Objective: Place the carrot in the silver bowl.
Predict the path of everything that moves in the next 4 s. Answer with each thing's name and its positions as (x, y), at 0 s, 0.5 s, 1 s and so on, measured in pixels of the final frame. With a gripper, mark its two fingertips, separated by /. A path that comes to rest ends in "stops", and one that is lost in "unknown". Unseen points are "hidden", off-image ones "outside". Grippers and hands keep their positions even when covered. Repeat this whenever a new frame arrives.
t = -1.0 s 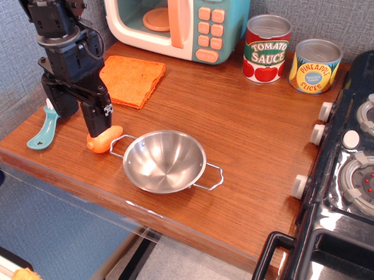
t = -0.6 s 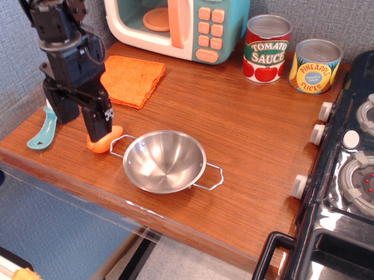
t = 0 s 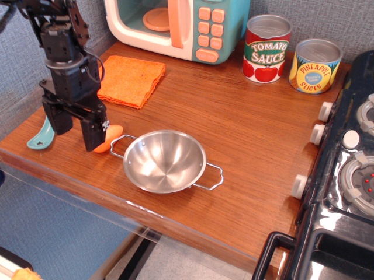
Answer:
orange toy carrot: (104, 139) (102, 128) (114, 125) (119, 127) (117, 131) (143, 129) (179, 164) (176, 156) (174, 159)
silver bowl with handles: (165, 162) (166, 162) (176, 166) stops
black robot gripper: (63, 131)/(93, 148) (76, 136)/(106, 152) (97, 134)/(126, 149) (106, 128)/(134, 142) (109, 133)/(130, 143) (135, 129)/(159, 143) (168, 158)/(193, 183) (165, 150)/(191, 173) (159, 142)/(192, 170)

